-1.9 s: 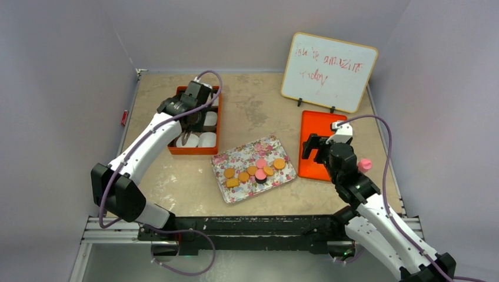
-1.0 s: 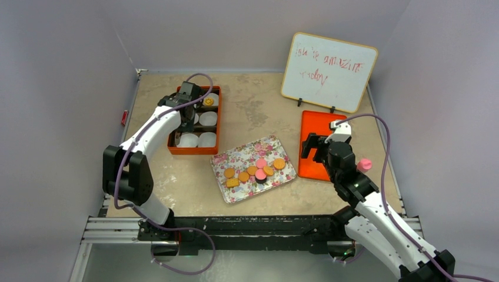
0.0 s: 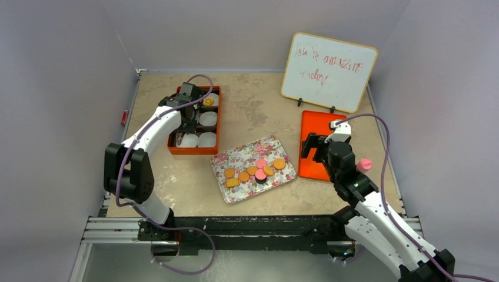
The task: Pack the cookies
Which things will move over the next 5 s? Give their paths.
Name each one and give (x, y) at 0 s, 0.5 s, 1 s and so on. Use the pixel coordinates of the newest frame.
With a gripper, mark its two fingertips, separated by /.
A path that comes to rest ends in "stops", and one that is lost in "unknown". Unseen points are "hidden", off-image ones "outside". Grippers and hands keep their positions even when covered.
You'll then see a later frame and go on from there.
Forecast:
metal tongs: (184, 129) (190, 126) (213, 137) (232, 154) (242, 167) (249, 173) (251, 174) (252, 174) (252, 174) (249, 169) (232, 152)
robot's left gripper: (177, 130)/(187, 132) (185, 126)/(195, 129) (206, 136)/(215, 140) (226, 156)/(234, 164) (231, 169)/(237, 178) (240, 171)/(246, 182) (243, 170)/(249, 181) (246, 170)/(252, 181) (247, 172)/(251, 181) (248, 171)/(252, 178) (235, 149)/(241, 155)

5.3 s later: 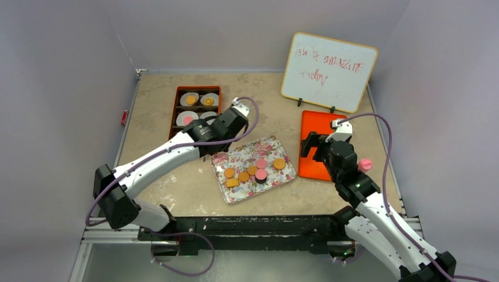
metal tongs: (221, 139) (201, 129) (199, 129) (201, 131) (202, 132) (203, 132) (201, 128) (217, 131) (233, 149) (248, 166) (255, 169)
robot's left gripper: (216, 136)/(222, 140) (193, 126)/(201, 128) (192, 128)/(199, 129) (196, 129)/(203, 131) (197, 131)/(205, 132) (197, 131)/(206, 133) (195, 127)/(205, 129) (209, 133)/(218, 137) (231, 150)/(240, 155) (247, 166)/(254, 174) (252, 167)/(259, 176)

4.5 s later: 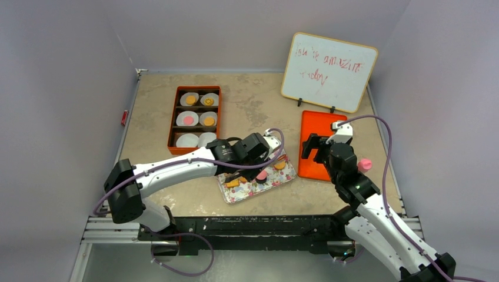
metal tongs: (249, 167) (255, 170) (259, 171) (253, 166) (247, 161) (231, 155) (213, 154) (195, 153) (188, 155) stops
robot's left gripper: (247, 166)/(255, 174) (252, 167)/(259, 176) (253, 170)/(259, 179) (254, 169)/(258, 176) (245, 160)/(251, 166) (220, 149)/(227, 152) (202, 153)/(210, 154) (186, 154)/(193, 154) (181, 158)/(189, 158) stops

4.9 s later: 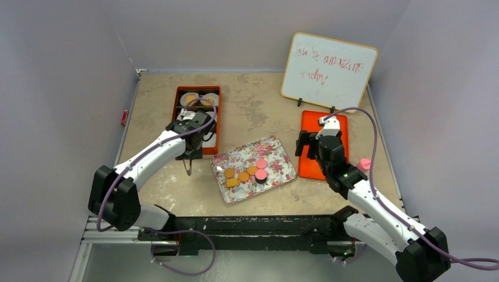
metal tongs: (188, 157) (189, 149) (196, 146) (211, 149) (228, 163) (236, 181) (240, 187) (241, 186) (242, 186) (242, 184) (237, 176)
robot's left gripper: (181, 158)/(191, 157) (182, 155)/(192, 155) (190, 149)/(199, 149) (208, 153)/(217, 157) (223, 164)/(231, 169) (231, 182)/(239, 188) (231, 185)/(238, 192) (234, 183)/(242, 191) (236, 182)/(243, 191) (238, 182)/(243, 188) (232, 174)/(238, 179)

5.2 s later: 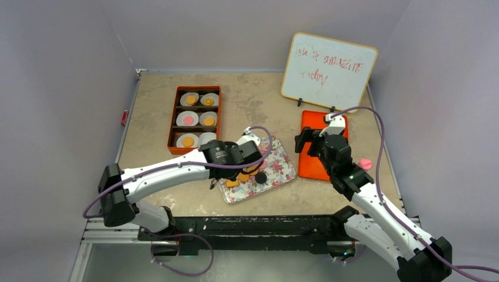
metal tongs: (232, 169) (212, 157) (201, 152) (200, 152) (200, 154) (200, 154) (200, 154) (200, 154) (215, 152) (229, 152) (232, 164)
robot's left gripper: (224, 165)/(230, 170) (203, 153)/(210, 156) (193, 150)/(201, 152) (194, 151)/(201, 152) (195, 153)/(202, 155) (195, 154)/(202, 155) (193, 154)/(201, 156) (192, 154)/(201, 156) (194, 147)/(204, 150) (225, 154)/(233, 159) (224, 164)/(232, 171)

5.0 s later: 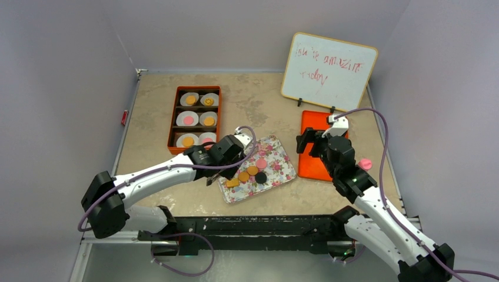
robot's left gripper: (224, 164)/(233, 171) (222, 166)/(229, 174) (219, 169)/(225, 179) (216, 163)/(227, 179) (212, 150)/(227, 166) (182, 133)/(206, 139) (172, 131)/(198, 135) stops
robot's right gripper: (298, 136)/(321, 136) (299, 136)/(322, 137) (300, 137)/(324, 138) (300, 138)/(324, 139) (298, 140)/(321, 141) (295, 141)/(318, 140) (294, 146)/(311, 145) (295, 143)/(311, 145) (293, 143)/(309, 144) (299, 145)/(308, 146) (300, 141)/(307, 142)

